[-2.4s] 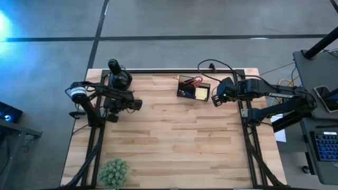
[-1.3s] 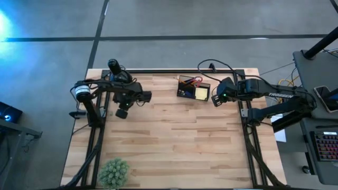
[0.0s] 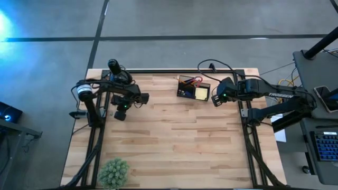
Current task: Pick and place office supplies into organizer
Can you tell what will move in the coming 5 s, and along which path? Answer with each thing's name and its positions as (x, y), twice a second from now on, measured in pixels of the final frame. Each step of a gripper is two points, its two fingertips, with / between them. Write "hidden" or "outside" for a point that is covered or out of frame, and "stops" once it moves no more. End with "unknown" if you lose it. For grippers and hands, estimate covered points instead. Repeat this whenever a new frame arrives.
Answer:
robot's left gripper: (120, 109)/(120, 109) (128, 107)/(128, 107) (136, 108)/(136, 107) (114, 113)/(114, 113) (109, 113)/(109, 113) (111, 113)/(111, 113) (133, 108)/(133, 108) (149, 106)/(149, 106) (154, 95)/(154, 95) (168, 84)/(168, 84) (169, 84)/(169, 84)

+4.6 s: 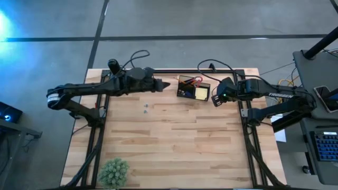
robot's left gripper: (169, 83)/(169, 83) (166, 93)/(166, 93) (143, 107)/(144, 110) (150, 99)/(150, 104) (149, 102)/(149, 107) (148, 100)/(148, 105) (149, 100)/(149, 105) (148, 103)/(148, 108) (148, 103)/(148, 106) (150, 101)/(150, 102) (177, 92)/(177, 93)

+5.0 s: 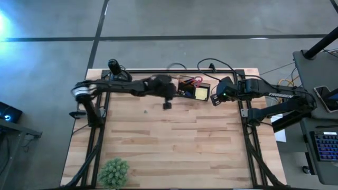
robot's left gripper: (177, 92)/(177, 93) (189, 88)/(189, 89) (185, 90)/(185, 91) (186, 89)/(187, 93) (161, 99)/(162, 103) (144, 108)/(143, 111) (146, 108)/(145, 112) (147, 111)/(145, 114) (148, 111)/(148, 112) (178, 91)/(178, 92) (182, 90)/(183, 91)

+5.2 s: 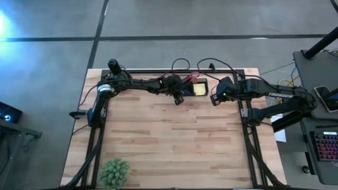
robot's left gripper: (181, 90)/(182, 92) (172, 90)/(174, 95) (146, 95)/(149, 96) (144, 96)/(146, 99) (134, 99)/(133, 103) (131, 100)/(130, 105) (132, 99)/(132, 103) (133, 101)/(134, 104) stops
robot's right gripper: (217, 95)/(220, 93) (217, 95)/(220, 93) (214, 88)/(217, 86) (206, 73)/(210, 72) (223, 76)/(226, 73) (236, 82)/(239, 80) (227, 85)/(229, 83) (224, 87)/(228, 85) (222, 89)/(224, 87) stops

